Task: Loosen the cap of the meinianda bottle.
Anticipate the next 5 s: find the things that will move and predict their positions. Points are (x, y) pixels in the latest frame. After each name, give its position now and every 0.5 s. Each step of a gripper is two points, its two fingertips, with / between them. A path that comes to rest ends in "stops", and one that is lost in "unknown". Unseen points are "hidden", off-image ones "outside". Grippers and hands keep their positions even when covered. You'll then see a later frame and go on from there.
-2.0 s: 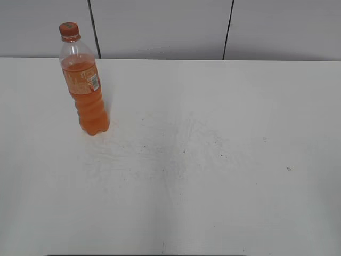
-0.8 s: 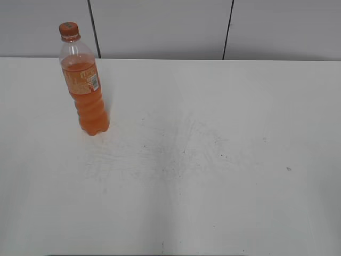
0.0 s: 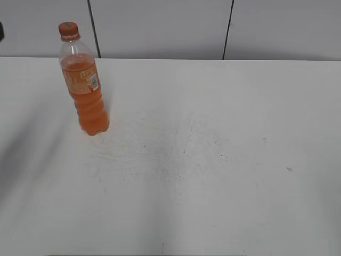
orange soda bottle: (84, 83) (84, 83) (84, 83) (84, 83) (83, 83) (86, 85) (106, 89) (149, 98) (160, 113) stops
orange bottle cap: (69, 29) (69, 29) (69, 29) (69, 29) (68, 28) (72, 29) (97, 31) (143, 38) (159, 59) stops
robot's left gripper: outside (33, 70)/(53, 83) (68, 77)/(85, 97) (88, 84)/(97, 99) (95, 80)/(101, 91) (96, 81)/(102, 92) (121, 87)/(125, 101) (173, 97)/(177, 114) (173, 111)/(178, 128) stops

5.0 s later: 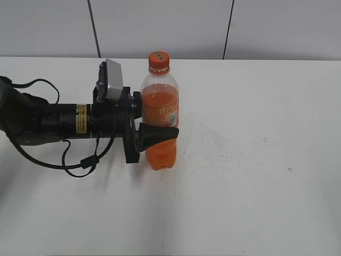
robot's right gripper: outside outside outside outside (289, 24)/(320, 31) (193, 15)/(226, 24) (156, 37)/(190, 44) (144, 54)/(177, 59) (139, 51)/(171, 56) (141, 55)/(173, 59) (147, 60)/(178, 63)

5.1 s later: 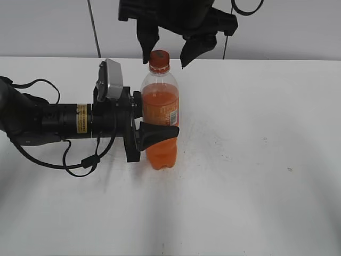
orange bottle cap: (159, 58) (161, 58) (158, 60) (157, 61) (158, 56) (185, 44) (274, 67) hidden hidden hidden (314, 183)
robot's right gripper: (148, 61)/(179, 63) (153, 62)/(171, 63) (148, 68)/(162, 62) (153, 72)/(157, 60) (156, 67)/(158, 54) (169, 45)/(178, 34) (266, 64)/(281, 59) (335, 150)/outside (321, 171)/(336, 172) (312, 182)/(327, 184) (308, 180)/(332, 184)

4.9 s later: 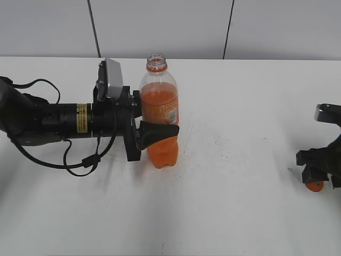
robot's left gripper: (173, 109)/(178, 126) (173, 108)/(178, 126) (173, 104)/(179, 123) (172, 106)/(179, 125) (173, 93)/(179, 113) (172, 57)/(179, 81) outside/(169, 15) outside/(27, 24) outside/(7, 97) outside outside
robot's right gripper: (307, 182)/(331, 184) (314, 157)/(340, 161) (319, 151)/outside (322, 149)/outside (326, 147)/outside (327, 152)/outside (335, 129)/outside outside outside outside outside

